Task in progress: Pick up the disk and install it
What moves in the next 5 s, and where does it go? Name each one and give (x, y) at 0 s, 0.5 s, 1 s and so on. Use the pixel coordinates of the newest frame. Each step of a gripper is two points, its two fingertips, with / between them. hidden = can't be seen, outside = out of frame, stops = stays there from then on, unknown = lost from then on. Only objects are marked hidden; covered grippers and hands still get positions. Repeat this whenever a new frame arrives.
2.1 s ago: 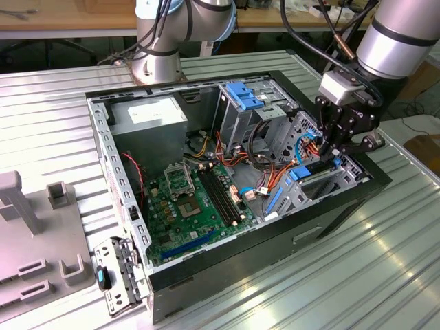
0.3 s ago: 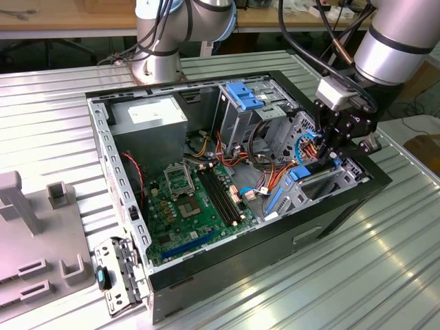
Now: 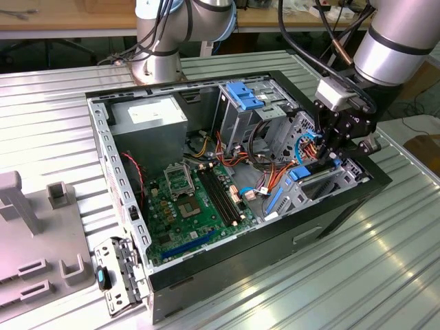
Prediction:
gripper: (324, 157)/(326, 159) (323, 157)/(325, 160) (322, 155)/(328, 160) (325, 152)/(330, 157) (327, 154)/(328, 154) (327, 154)/(328, 154) (327, 154)/(328, 154) (328, 153)/(329, 153) (330, 150)/(331, 150) (334, 145)/(334, 145) (340, 137)/(340, 137)

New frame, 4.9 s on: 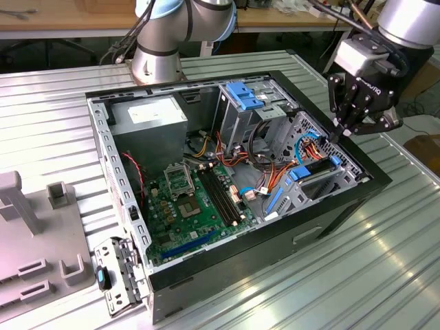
gripper: (339, 137)/(340, 138) (339, 137)/(339, 137) (337, 136)/(337, 136) (331, 133)/(331, 133) (330, 134)/(330, 135) (328, 135)/(328, 136) (322, 133)/(331, 142) (319, 126)/(336, 144) (319, 123)/(338, 142) (315, 124)/(334, 143) (317, 127)/(333, 144)

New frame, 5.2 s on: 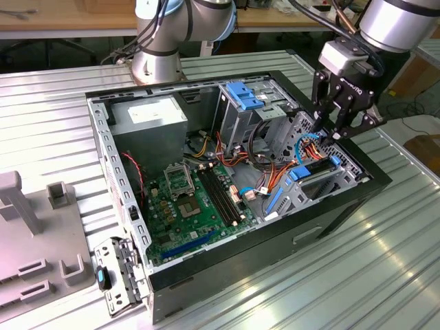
gripper: (318, 129)/(331, 143) (319, 133)/(328, 142) (323, 137)/(332, 145) (327, 141)/(337, 149) (327, 141)/(337, 149) (323, 142)/(333, 150) (322, 142)/(332, 150) (321, 142)/(331, 150) (320, 142)/(329, 151) stops

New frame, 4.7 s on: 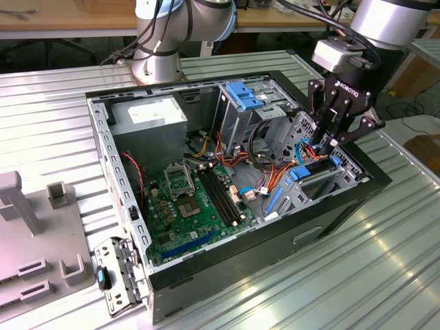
gripper: (318, 143)/(327, 151) (318, 143)/(327, 151) (321, 146)/(325, 149) (322, 147)/(325, 149) (323, 145)/(325, 148) (321, 148)/(324, 150) (320, 151)/(323, 153) (322, 153)/(324, 155) stops

